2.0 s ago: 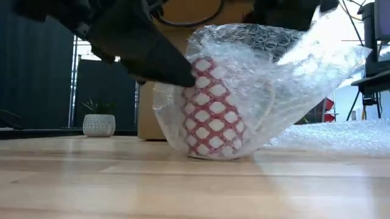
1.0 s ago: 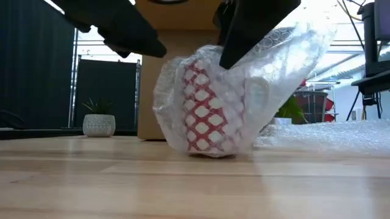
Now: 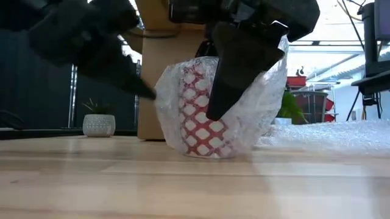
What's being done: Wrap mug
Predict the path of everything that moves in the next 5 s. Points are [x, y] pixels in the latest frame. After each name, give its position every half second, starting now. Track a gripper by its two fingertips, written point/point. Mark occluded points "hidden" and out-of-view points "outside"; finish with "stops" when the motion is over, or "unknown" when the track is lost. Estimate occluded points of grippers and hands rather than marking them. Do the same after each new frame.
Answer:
red and white patterned mug: [213, 108] [216, 107] [219, 107] [219, 108] [222, 109] [223, 109] [224, 109] [223, 109] [223, 109] [222, 109] [227, 108]
bubble wrap sheet: [222, 100] [230, 96] [246, 90] [246, 90] [250, 88] [249, 89] [247, 90] [246, 91] [245, 92] stops
left gripper: [155, 98]/[152, 94] [190, 71]/[185, 72] [206, 58]/[200, 63] [206, 58]/[200, 63] [208, 60]/[203, 64] [210, 61]/[204, 65] [211, 61]/[205, 65] [211, 61]/[205, 65] [210, 61]/[205, 65] [208, 61]/[203, 65] [201, 51]/[199, 60]
right gripper: [213, 120]/[200, 91] [217, 119]/[203, 90] [221, 60]/[210, 41] [214, 86]/[206, 60] [225, 69]/[216, 51] [229, 90]/[215, 67] [232, 111]/[214, 83] [229, 120]/[213, 89] [226, 130]/[212, 95] [220, 132]/[209, 98] [215, 127]/[209, 96]

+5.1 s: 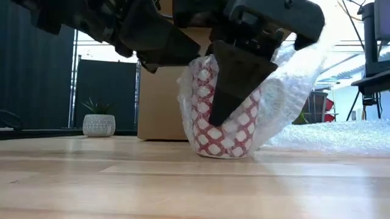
left gripper: [200, 49]/[199, 58] [180, 19]/[177, 22] [170, 18]/[166, 16] [173, 59]/[172, 55] [177, 77]/[178, 73] [178, 76]/[178, 72] stops

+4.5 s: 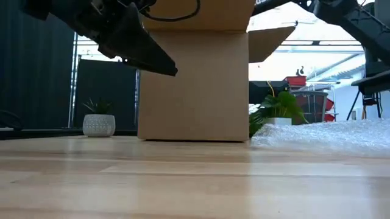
bubble wrap sheet: [328, 136] [328, 136] [328, 136] [328, 136] [328, 136] [324, 137] [319, 139] [319, 139] [319, 139] [316, 132] [309, 115]
left gripper: [175, 74]/[176, 70] [175, 74]/[176, 70] [175, 74]/[176, 70] [176, 72]/[177, 68] [174, 65]/[175, 60] [162, 49]/[166, 53] [161, 29]/[166, 47] [176, 43]/[177, 61] [180, 65]/[182, 82] [179, 62]/[181, 79] [178, 50]/[180, 70]
right gripper: outside outside outside outside [343, 108]/[358, 99] [336, 113]/[359, 106] [320, 89]/[361, 83] [326, 83]/[358, 82] [342, 114]/[361, 112] [326, 109]/[347, 108] [301, 73]/[317, 73]

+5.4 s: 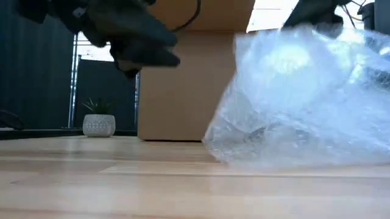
bubble wrap sheet: [303, 101] [282, 108] [261, 115] [251, 117] [255, 115] [243, 123] [231, 130] [227, 127] [233, 79] [259, 75] [267, 105]
left gripper: [177, 41]/[179, 62] [180, 32]/[181, 48] [184, 23]/[183, 35] [187, 23]/[184, 31] [188, 33]/[185, 40] [188, 41]/[186, 46] [189, 48]/[186, 52] [191, 56]/[188, 59] [164, 64]/[161, 64] [154, 86]/[151, 83] [153, 91]/[154, 87]
right gripper: [282, 45]/[292, 45] [265, 40]/[274, 41] [249, 36]/[256, 37] [236, 35]/[242, 36] [231, 43]/[236, 42] [241, 59]/[243, 52] [250, 75]/[249, 62] [267, 68]/[265, 37] outside outside outside

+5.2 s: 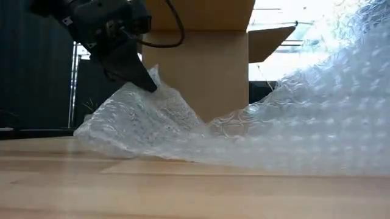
bubble wrap sheet: [267, 119] [266, 119] [264, 121] [264, 120] [237, 135] [206, 157] [195, 167] [193, 170] [193, 162] [195, 141] [195, 143]
left gripper: [154, 91]/[155, 87] [153, 91]/[155, 87] [151, 91]/[154, 87] [151, 91]/[154, 87] [134, 106]/[137, 103] [121, 118]/[124, 114] [118, 119]/[121, 116] [118, 120]/[121, 116] [106, 120]/[110, 116] [78, 122]/[82, 118] [77, 102]/[83, 98]
right gripper: outside outside [350, 22]/[356, 24] [322, 46]/[329, 45] outside outside outside outside outside [369, 142]/[374, 139] [347, 134]/[347, 129]

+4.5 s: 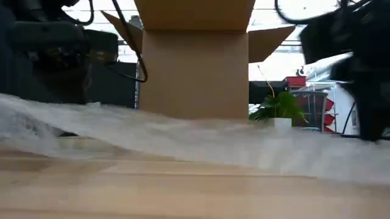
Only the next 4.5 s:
bubble wrap sheet: [195, 141] [195, 143] [195, 146] [195, 149] [195, 152] stops
left gripper: [78, 122]/[82, 118] [77, 102]/[83, 98] [76, 82]/[84, 79] [76, 71]/[85, 67] outside [69, 26]/[73, 23] [28, 23]/[33, 20] outside outside outside
right gripper: [369, 142]/[374, 139] [347, 134]/[347, 129] [324, 127]/[320, 120] [295, 112]/[288, 103] [257, 83]/[249, 76] [244, 79]/[239, 73] [243, 79]/[238, 73] [244, 78]/[239, 73] [250, 76]/[242, 68] [253, 75]/[242, 66]

